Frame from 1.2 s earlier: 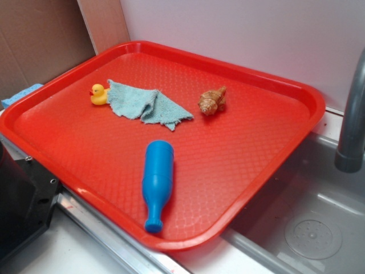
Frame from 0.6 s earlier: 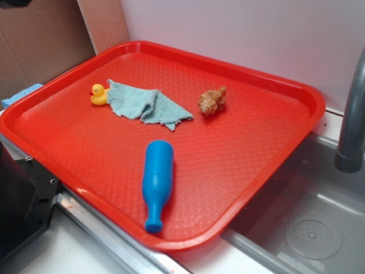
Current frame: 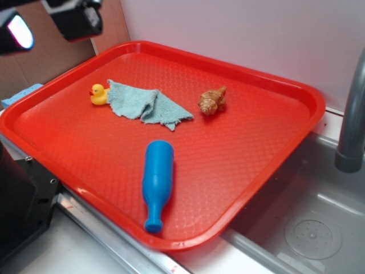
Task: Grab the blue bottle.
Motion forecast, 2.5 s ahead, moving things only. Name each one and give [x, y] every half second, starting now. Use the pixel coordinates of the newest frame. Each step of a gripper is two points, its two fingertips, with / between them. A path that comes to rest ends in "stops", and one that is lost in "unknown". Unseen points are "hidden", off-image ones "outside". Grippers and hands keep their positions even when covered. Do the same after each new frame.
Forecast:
blue plastic bottle: [157, 181] [157, 181] [157, 181] [155, 180] [145, 177] [125, 108]
robot's right gripper: [30, 47]/[84, 35] [86, 104]/[141, 93] [123, 148]/[176, 144] [142, 178]/[191, 180] [141, 172]/[181, 174] [123, 96]/[159, 101]

